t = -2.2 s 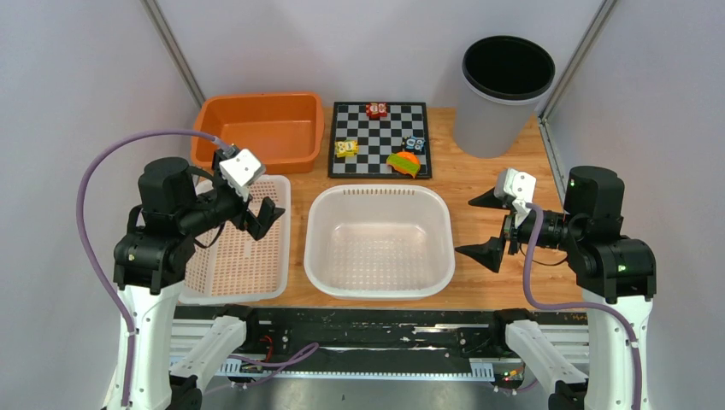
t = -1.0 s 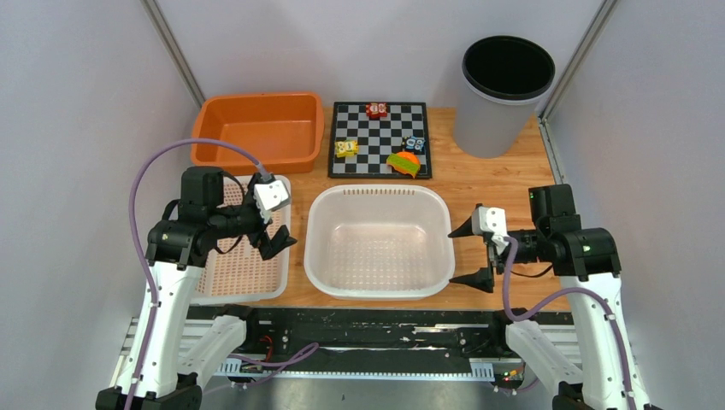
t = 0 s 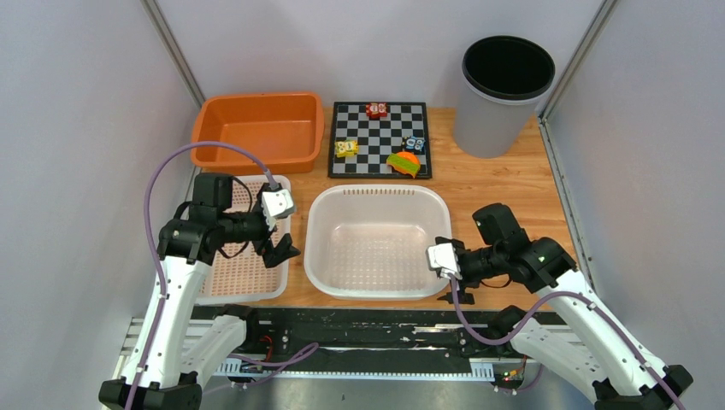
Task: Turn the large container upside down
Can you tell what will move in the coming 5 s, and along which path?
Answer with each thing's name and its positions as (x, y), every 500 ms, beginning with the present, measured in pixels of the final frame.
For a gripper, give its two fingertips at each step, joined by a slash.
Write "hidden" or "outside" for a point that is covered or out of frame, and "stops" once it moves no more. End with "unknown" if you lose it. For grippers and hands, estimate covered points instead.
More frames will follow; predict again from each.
large white plastic tub: (379, 241) (379, 241) (380, 240) (384, 233) (384, 238) (383, 245) (382, 254) (378, 264) (374, 271) stops
robot's left gripper: (289, 217)/(302, 251) (289, 217)/(302, 251) (289, 218)/(302, 252) (289, 218)/(301, 252) (289, 218)/(301, 252) (289, 219)/(300, 255) (284, 206)/(295, 245) (285, 198)/(293, 239) (301, 199)/(303, 238) (294, 192)/(299, 229) (288, 194)/(289, 236)
robot's right gripper: (437, 298)/(430, 263) (433, 301)/(424, 271) (430, 296)/(424, 275) (426, 291)/(424, 286) (429, 292)/(426, 286) (431, 291)/(429, 285) (432, 284)/(430, 277) (431, 272)/(429, 267) (429, 266)/(427, 261) stops

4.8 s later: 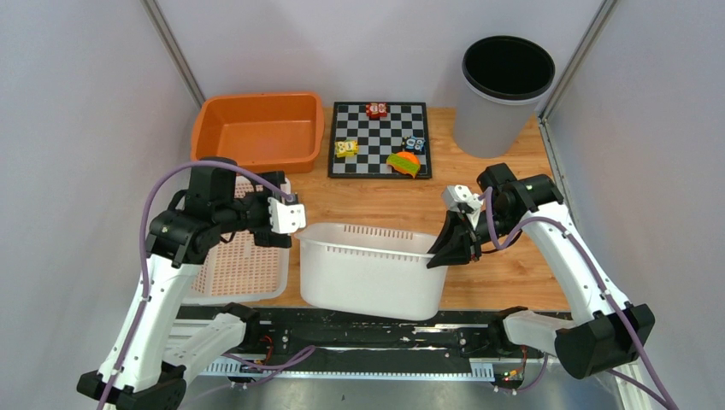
large white plastic tub: (372, 271) (372, 271) (372, 271) (372, 271) (380, 269) (385, 266) (385, 258) (385, 249) (385, 244) (385, 240) (385, 237)
robot's left gripper: (287, 184)/(292, 226) (295, 208)/(293, 248) (305, 226)/(302, 245) (303, 230)/(303, 231) (312, 238)/(312, 238) (313, 240)/(313, 241) (313, 236)/(313, 237) (313, 232)/(313, 233) (312, 233)/(312, 234) (312, 227)/(312, 227) (315, 222)/(316, 222)
robot's right gripper: (426, 264)/(424, 259) (425, 264)/(423, 259) (426, 264)/(424, 260) (426, 263)/(423, 258) (435, 273)/(429, 246) (453, 259)/(455, 223) (460, 238)/(464, 213) (454, 228)/(457, 209) (452, 226)/(454, 207) (450, 225)/(450, 223) (453, 217)/(453, 217)

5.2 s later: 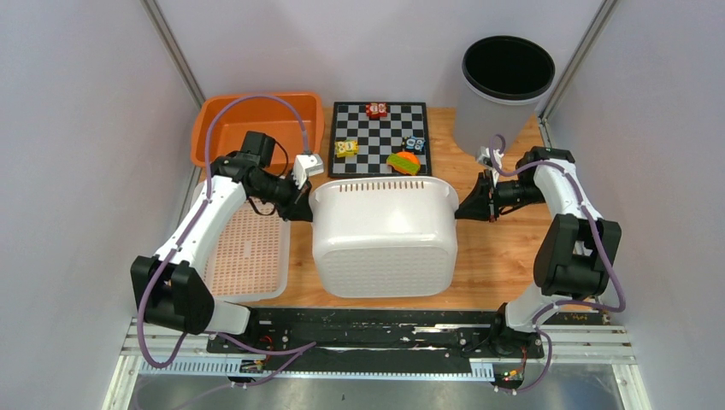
large white plastic tub: (385, 236) (386, 232) (389, 227) (390, 230) (392, 234) (397, 233) (402, 231) (401, 232) (401, 232) (403, 232) (416, 232)
robot's left gripper: (315, 218)/(315, 218) (317, 212)/(317, 212) (321, 209)/(323, 211) (317, 208)/(324, 213) (313, 205)/(327, 217) (307, 195)/(327, 211) (307, 194)/(326, 212) (308, 194)/(326, 212) (322, 201)/(337, 225) (330, 207)/(341, 234) (358, 216)/(363, 245)
robot's right gripper: (452, 215)/(452, 214) (453, 214)/(453, 214) (456, 215)/(456, 215) (457, 218)/(457, 218) (459, 224)/(459, 224) (462, 226)/(463, 226) (467, 226)/(468, 226) (472, 222)/(477, 224) (485, 199)/(504, 191) (471, 204)/(495, 178) (467, 196)/(493, 174)

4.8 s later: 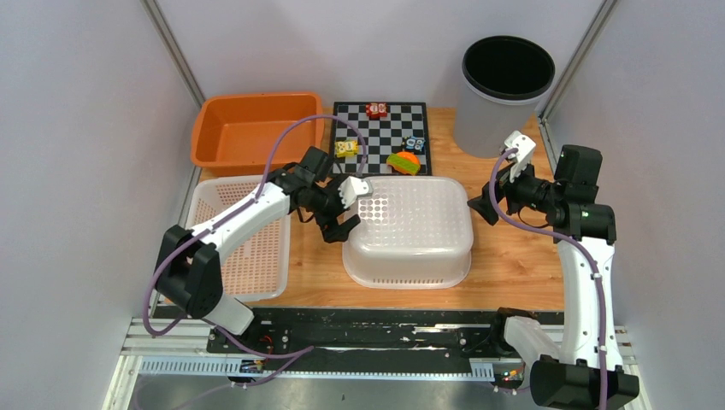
large white plastic tub: (407, 232) (426, 231) (426, 231) (426, 231) (427, 231) (430, 232) (434, 233) (442, 238) (443, 239) (444, 239) (455, 234)
robot's left gripper: (338, 211)/(348, 239) (365, 223)/(367, 252) (363, 165)/(372, 196) (382, 167)/(395, 187) (384, 182)/(395, 200) (382, 197)/(391, 216) (391, 213)/(398, 233) (402, 216)/(412, 236) (405, 205)/(421, 223) (410, 204)/(426, 220) (419, 197)/(436, 212)
robot's right gripper: (468, 201)/(492, 176) (467, 193)/(493, 174) (476, 233)/(496, 204) (482, 260)/(501, 229) (481, 245)/(506, 220) (486, 233)/(515, 213) (496, 221)/(528, 204) (501, 209)/(536, 195) (487, 221)/(511, 216) (495, 213)/(507, 211) (506, 190)/(515, 189)

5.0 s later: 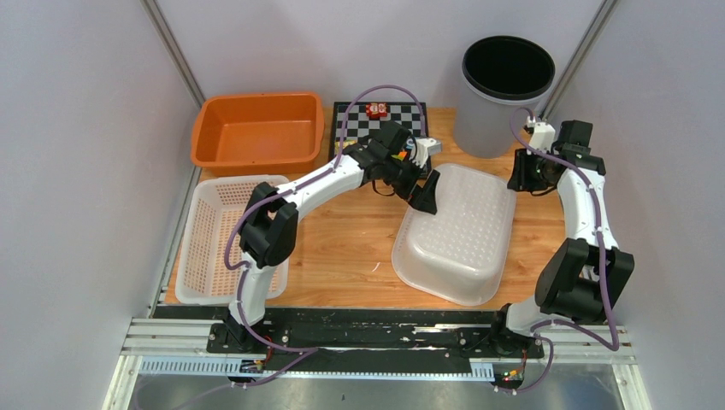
large white plastic tub: (455, 233) (458, 233) (458, 233) (465, 234) (481, 237) (505, 237) (511, 237) (511, 237) (516, 237) (522, 237) (523, 237)
robot's left gripper: (420, 197)/(437, 212) (403, 171)/(417, 190) (393, 192)/(402, 218) (411, 212)/(418, 238) (423, 222)/(435, 244) (444, 220)/(458, 241) (440, 216)/(455, 236) (359, 168)/(376, 192) (302, 178)/(324, 199) stops
robot's right gripper: (509, 186)/(518, 185) (517, 181)/(544, 174) (512, 208)/(541, 198) (509, 215)/(538, 204) (506, 218)/(535, 206) (505, 222)/(533, 209) (499, 226)/(530, 211) (474, 243)/(500, 220) (482, 255)/(507, 229) (482, 244)/(507, 219) (475, 215)/(501, 192)

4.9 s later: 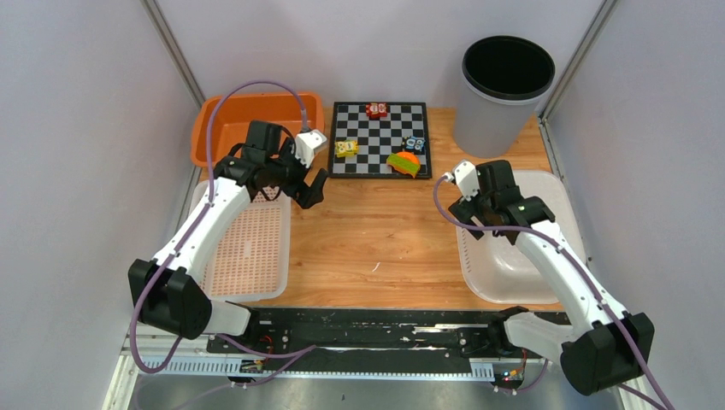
grey bin with black interior: (503, 96) (503, 96) (503, 96) (503, 96) (503, 96) (503, 96) (503, 96) (503, 96) (503, 96) (510, 97) (513, 80)
robot's left gripper: (301, 176)/(323, 198) (301, 178)/(322, 200) (301, 176)/(322, 199) (300, 176)/(322, 198) (298, 176)/(320, 199) (292, 179)/(313, 203) (293, 189)/(313, 213) stops
robot's right gripper: (476, 223)/(502, 200) (477, 211)/(504, 188) (479, 207)/(505, 184) (481, 211)/(506, 186) (476, 171)/(506, 145) (468, 91)/(504, 72) (462, 101)/(492, 85) (472, 96)/(487, 86) (466, 98)/(482, 85) (474, 98)/(476, 97) (477, 100)/(479, 99)

